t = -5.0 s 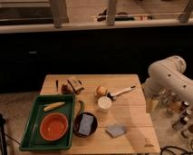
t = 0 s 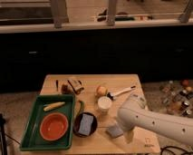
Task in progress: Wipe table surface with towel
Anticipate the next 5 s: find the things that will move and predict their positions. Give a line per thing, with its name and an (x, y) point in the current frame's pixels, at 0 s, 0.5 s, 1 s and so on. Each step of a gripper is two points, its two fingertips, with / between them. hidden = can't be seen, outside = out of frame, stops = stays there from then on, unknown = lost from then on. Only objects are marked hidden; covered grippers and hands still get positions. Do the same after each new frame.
robot's right gripper: (128, 142)/(115, 120) (127, 142)/(114, 120) (126, 141)/(113, 121) (126, 141)/(113, 121) (126, 140)/(113, 121) (125, 140)/(113, 120) (126, 140)/(114, 121) (126, 139)/(114, 120) (125, 138)/(113, 120) (124, 139)/(112, 121) (121, 137)/(115, 129)

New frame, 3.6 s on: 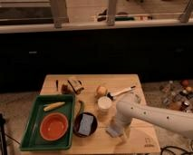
gray towel: (116, 131) (116, 131) (116, 131) (116, 132) (117, 133) (120, 133) (118, 133) (114, 134) (114, 134) (120, 132) (120, 131)
robot's right gripper: (125, 139)/(113, 120) (125, 138)/(113, 119) (123, 139)/(112, 123) (120, 136)/(116, 131) (119, 134)/(118, 132) (123, 134)/(122, 133) (125, 129)/(124, 128) (116, 129)/(115, 128) (116, 141)/(115, 140) (126, 137)/(125, 136) (125, 129)/(124, 128)

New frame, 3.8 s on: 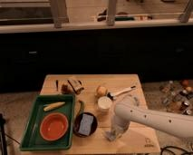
gray towel: (112, 134) (117, 133) (123, 131) (116, 129) (111, 137) (118, 138) (121, 131) (115, 131) (111, 132) (117, 134) (122, 135)
robot's right gripper: (115, 136)/(114, 135) (122, 141)/(121, 140) (127, 133)/(126, 131) (119, 130)/(118, 129) (114, 138)/(113, 137) (123, 140)/(122, 139) (125, 132)/(124, 131) (118, 129)/(117, 127) (113, 134)/(112, 133) (122, 139)/(121, 138) (125, 134)/(124, 133)

